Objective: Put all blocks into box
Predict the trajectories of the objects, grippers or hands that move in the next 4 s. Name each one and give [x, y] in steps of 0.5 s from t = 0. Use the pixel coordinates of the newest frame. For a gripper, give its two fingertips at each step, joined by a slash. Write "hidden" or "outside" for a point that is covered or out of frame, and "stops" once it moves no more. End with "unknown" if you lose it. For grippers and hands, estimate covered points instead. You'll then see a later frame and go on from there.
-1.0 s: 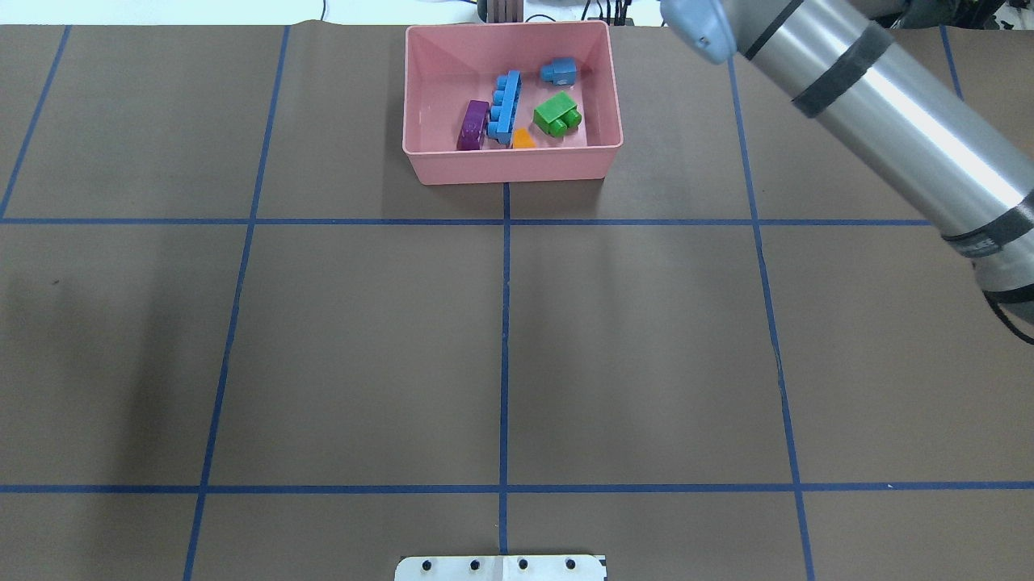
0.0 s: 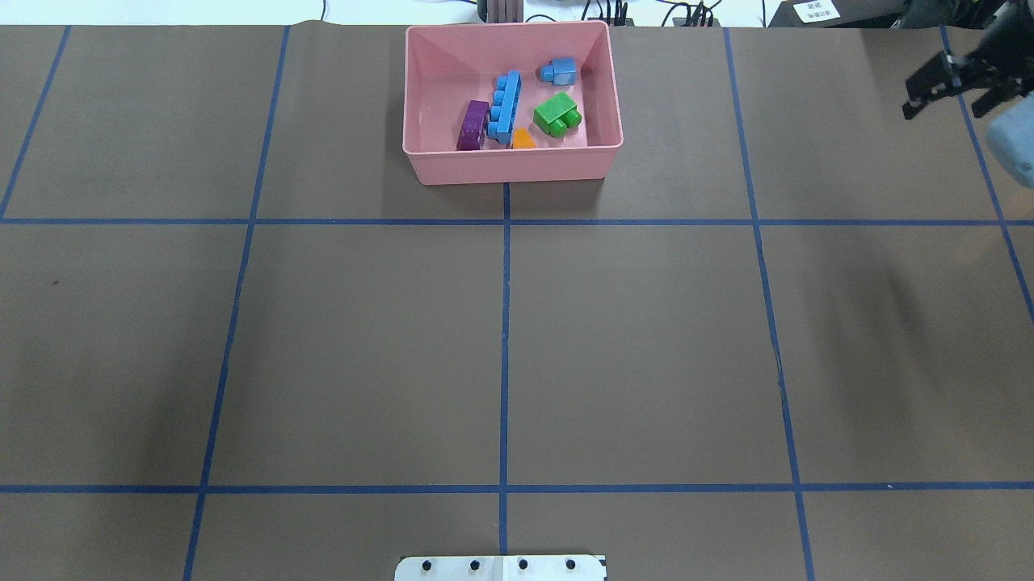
robot's right gripper: [905, 123]/[969, 121] [1023, 188]/outside outside outside outside outside outside stops

